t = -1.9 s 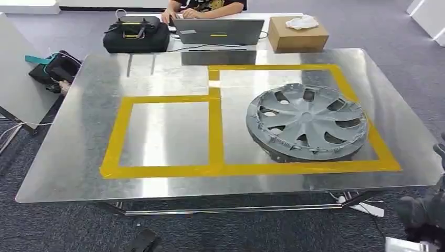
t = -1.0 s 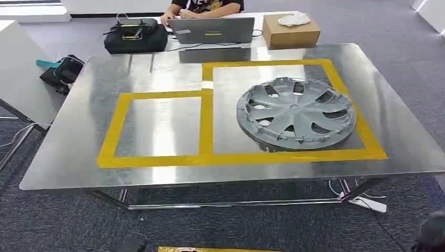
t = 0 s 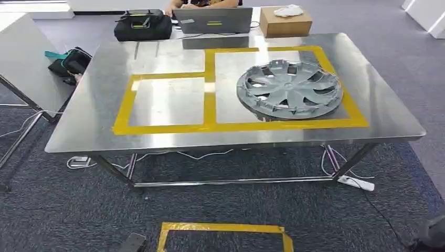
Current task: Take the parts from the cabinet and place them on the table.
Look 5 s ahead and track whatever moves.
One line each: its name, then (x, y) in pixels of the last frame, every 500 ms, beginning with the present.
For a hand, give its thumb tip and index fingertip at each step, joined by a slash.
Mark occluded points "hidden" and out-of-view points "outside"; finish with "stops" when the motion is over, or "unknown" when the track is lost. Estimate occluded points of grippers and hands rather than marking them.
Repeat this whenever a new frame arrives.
left hand of person in navy shirt: outside outside outside outside outside outside outside outside (411, 31)/(409, 37) (364, 40)/(375, 45) (318, 34)/(328, 37)

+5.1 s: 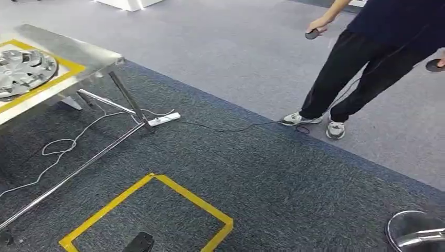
left hand of person in navy shirt: (307, 31)/(318, 34) (271, 31)/(282, 33) (229, 29)/(241, 30) (197, 31)/(208, 31) (160, 32)/(171, 32) (118, 36)/(130, 35) (81, 43)/(93, 42) (43, 49)/(56, 49) outside outside outside
right hand of person in navy shirt: (439, 65)/(444, 69) (392, 59)/(396, 63) (344, 45)/(348, 49) (309, 41)/(314, 44) (271, 37)/(275, 40) (231, 35)/(236, 38) (196, 35)/(201, 39) (160, 36)/(166, 39) (120, 41)/(127, 44) (80, 46)/(87, 50) (33, 60)/(41, 63)

